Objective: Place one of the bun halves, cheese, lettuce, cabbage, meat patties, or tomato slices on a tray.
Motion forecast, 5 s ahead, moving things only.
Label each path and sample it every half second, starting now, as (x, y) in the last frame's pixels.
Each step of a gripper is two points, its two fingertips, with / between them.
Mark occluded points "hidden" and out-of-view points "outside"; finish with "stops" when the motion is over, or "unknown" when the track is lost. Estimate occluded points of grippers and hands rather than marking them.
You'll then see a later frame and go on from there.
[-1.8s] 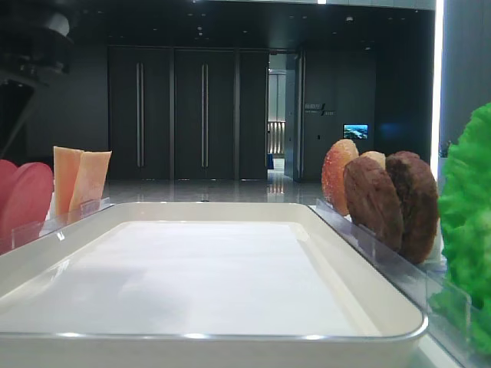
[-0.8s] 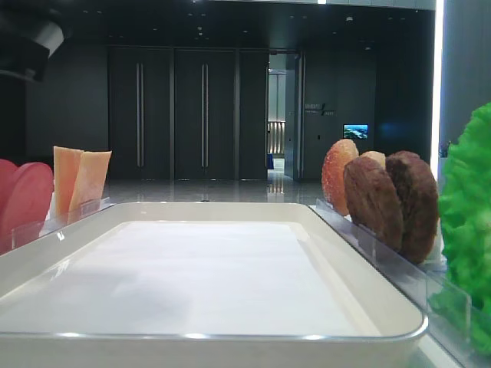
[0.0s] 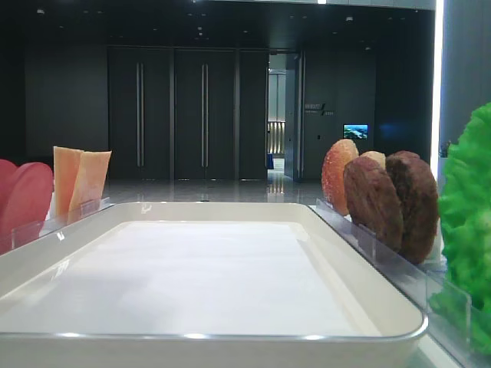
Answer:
bun half with pale cut face: hidden (2, 137) (54, 138) (121, 158) (182, 212) (190, 234) (189, 240) (180, 253) (160, 287) (157, 293) (157, 293)
robot's left gripper: outside outside outside (106, 142)/(125, 129) (176, 204)/(193, 190) (177, 233)/(194, 219) (176, 250)/(193, 236) (144, 277)/(191, 242) (87, 269)/(164, 221) outside/(5, 150) outside

